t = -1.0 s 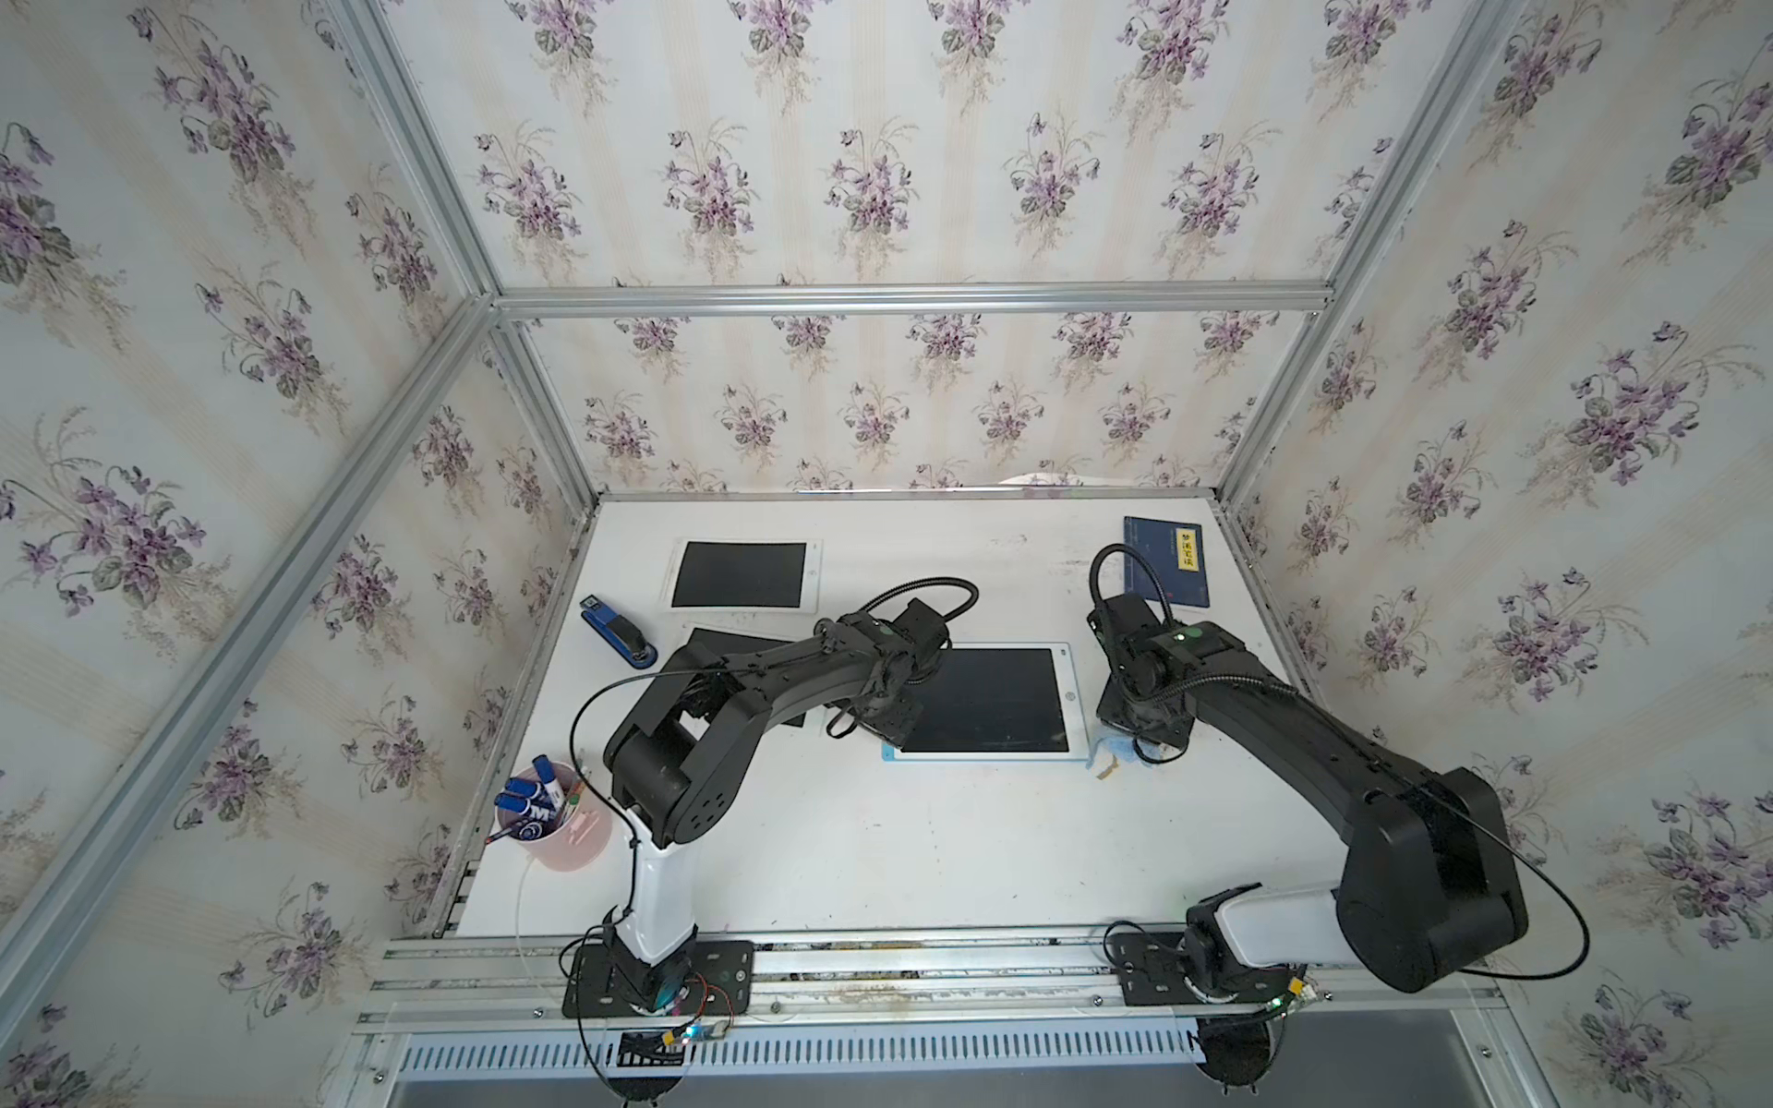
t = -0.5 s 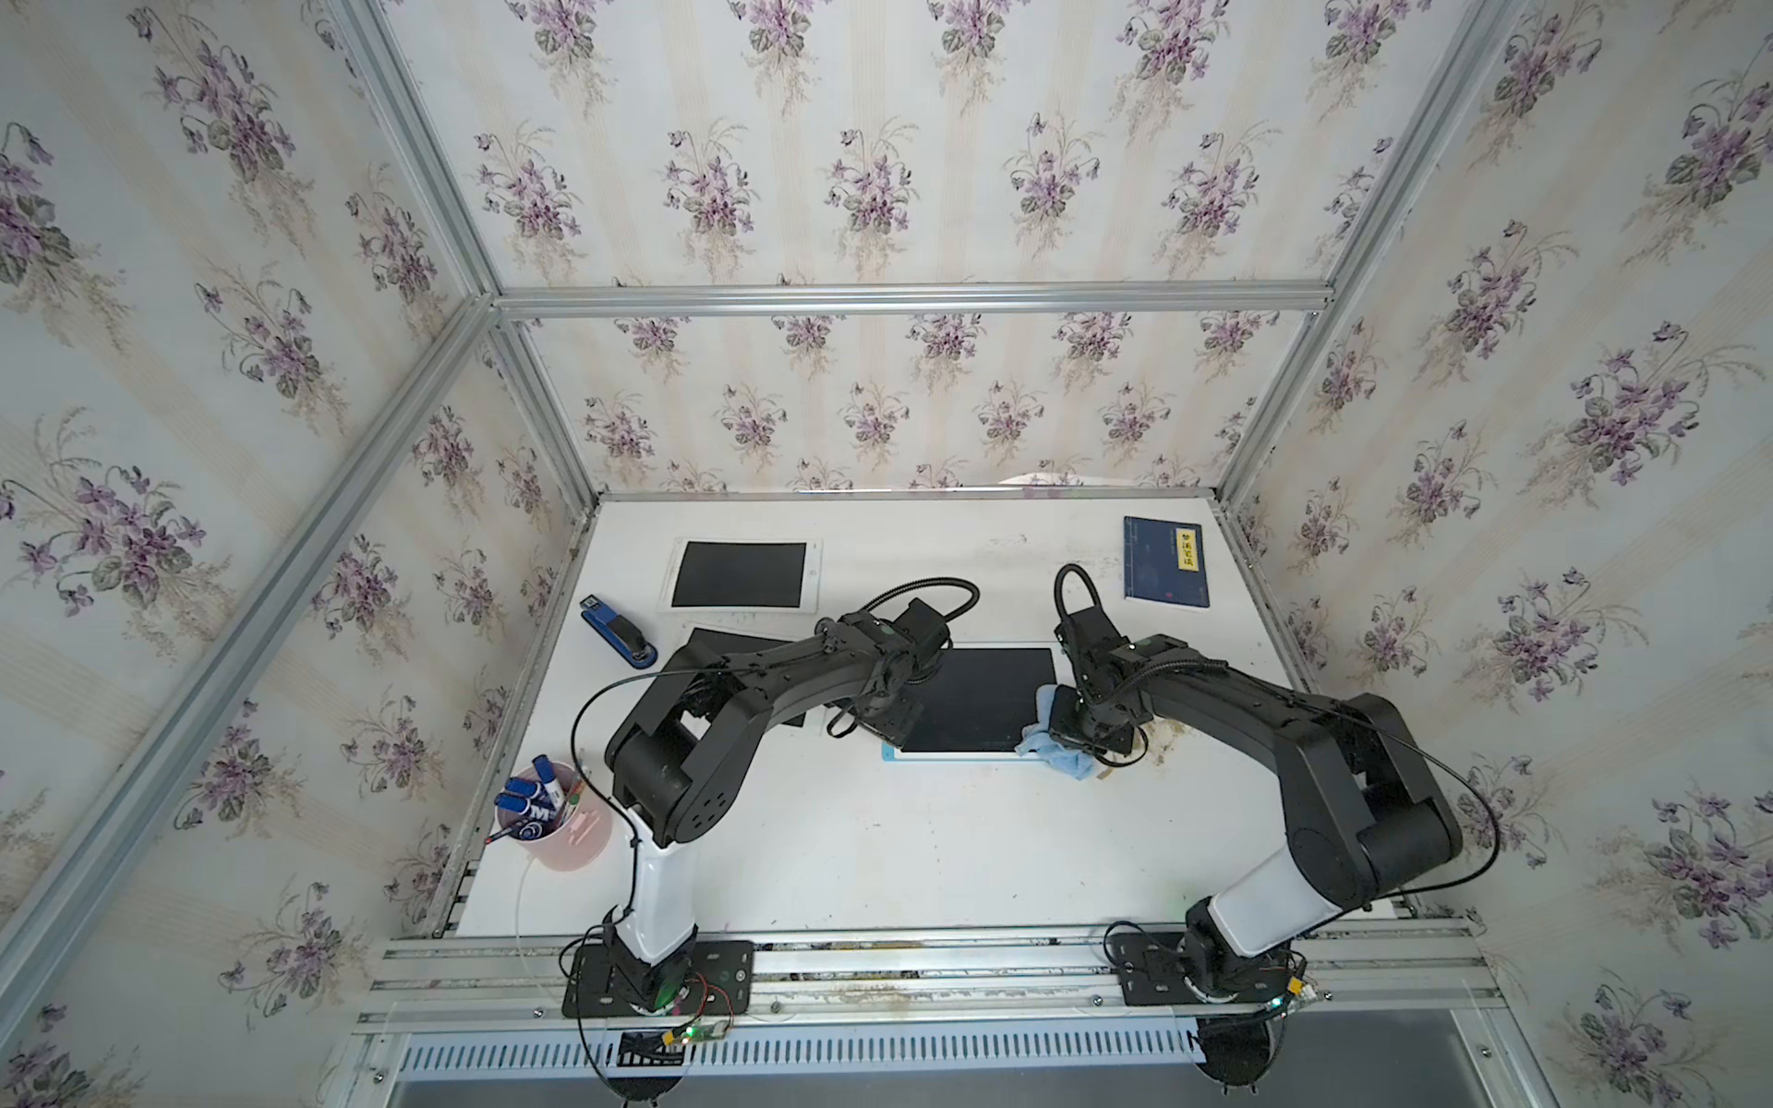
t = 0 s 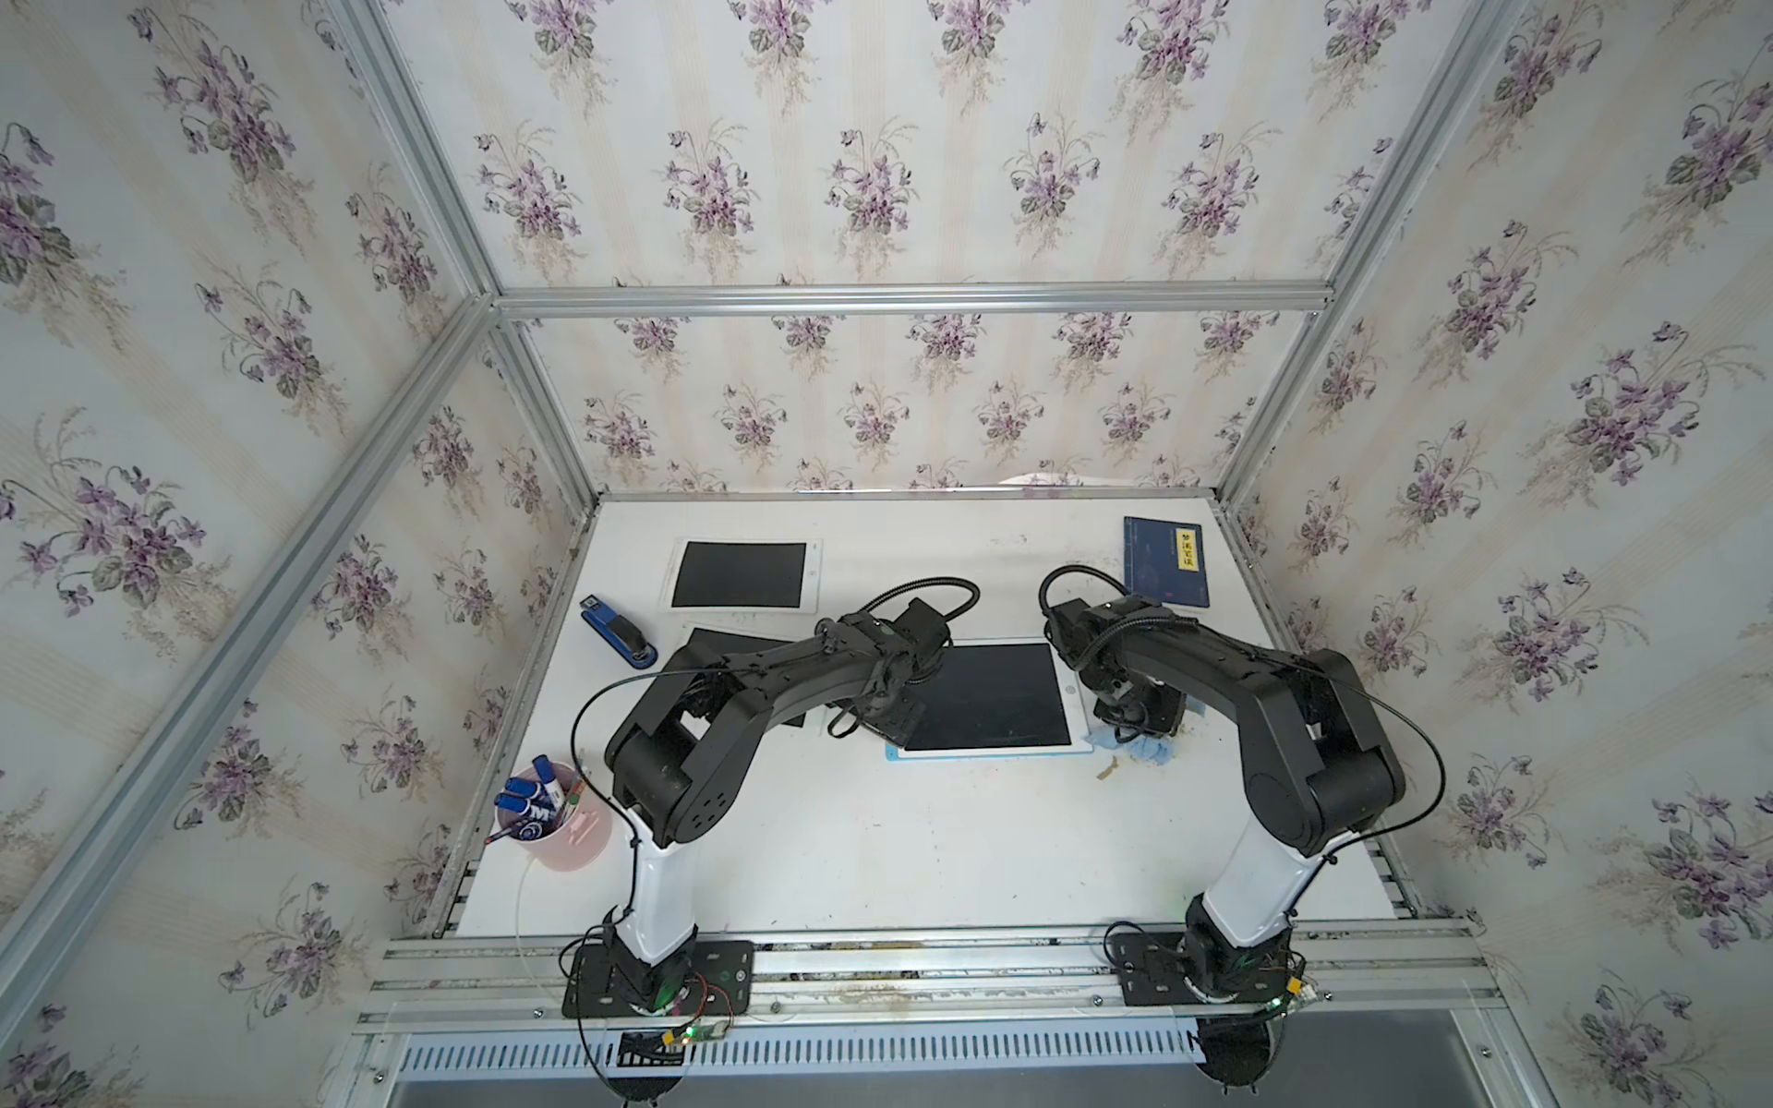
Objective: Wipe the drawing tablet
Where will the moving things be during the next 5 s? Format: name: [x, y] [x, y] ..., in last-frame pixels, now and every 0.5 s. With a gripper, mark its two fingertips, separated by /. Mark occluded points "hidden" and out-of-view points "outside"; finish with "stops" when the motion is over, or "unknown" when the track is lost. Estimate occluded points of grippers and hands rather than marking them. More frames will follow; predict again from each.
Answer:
white drawing tablet with blue edge: [986, 698] [981, 698] [981, 698] [981, 698] [981, 698] [977, 693] [958, 648] [945, 627] stops
light blue cloth: [1133, 729] [1144, 687] [1142, 663] stops
robot's left gripper: [841, 701]/[890, 729] [828, 689]/[880, 717] [837, 699]/[889, 693] [850, 705]/[897, 691] [849, 726]/[894, 710] [866, 717]/[908, 699] [867, 665]/[909, 648] [849, 646]/[894, 631] [806, 623]/[864, 613] [683, 654]/[757, 647] [682, 659]/[754, 661]
robot's right gripper: [1165, 726]/[1172, 728] [1176, 689]/[1182, 692] [1130, 646]/[1174, 682] [1108, 602]/[1166, 638] [1034, 685]/[1081, 707] [1032, 699]/[1078, 721] [1009, 627]/[1050, 649] [995, 607]/[1035, 632] [1080, 571]/[1138, 602] [1174, 657]/[1244, 690] [1141, 654]/[1213, 669]

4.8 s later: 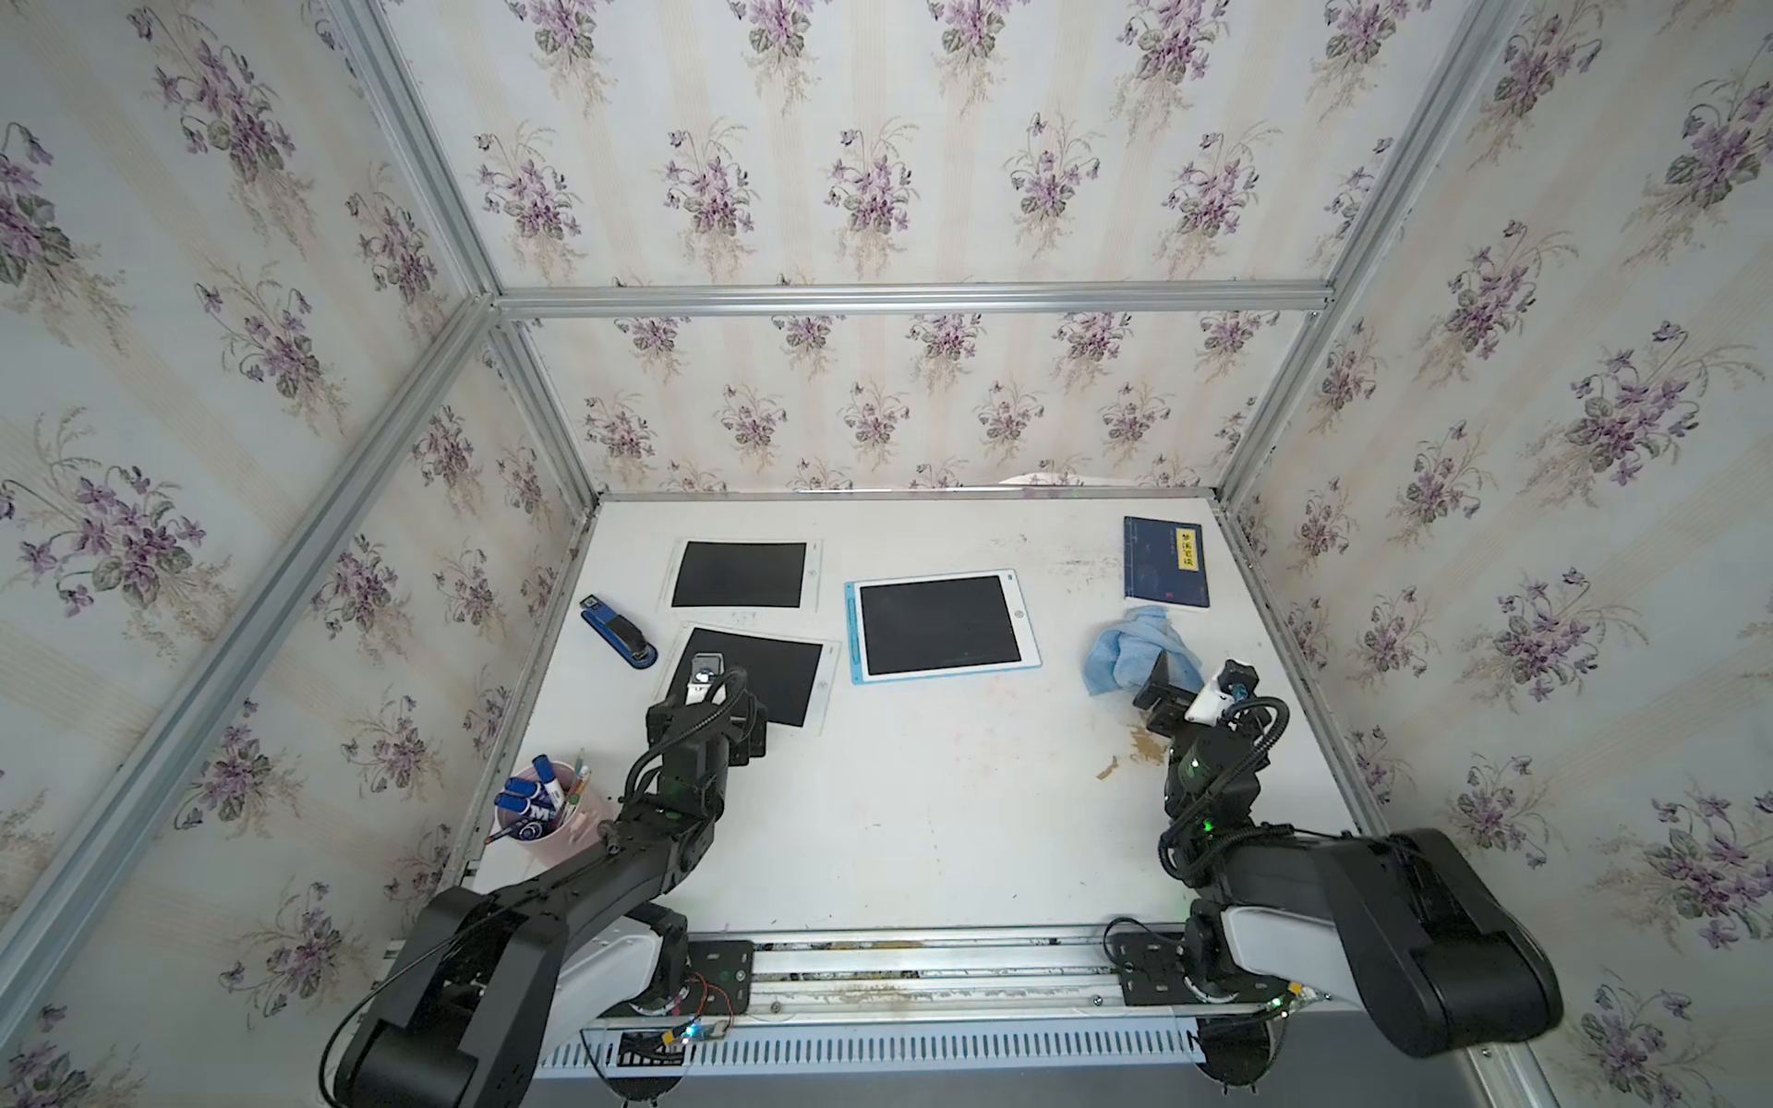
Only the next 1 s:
robot's left gripper: [678, 696]/[749, 696] [679, 652]/[749, 657] [686, 625]/[751, 629]
robot's right gripper: [1166, 653]/[1239, 678] [1126, 620]/[1197, 626] [1118, 628]/[1186, 633]

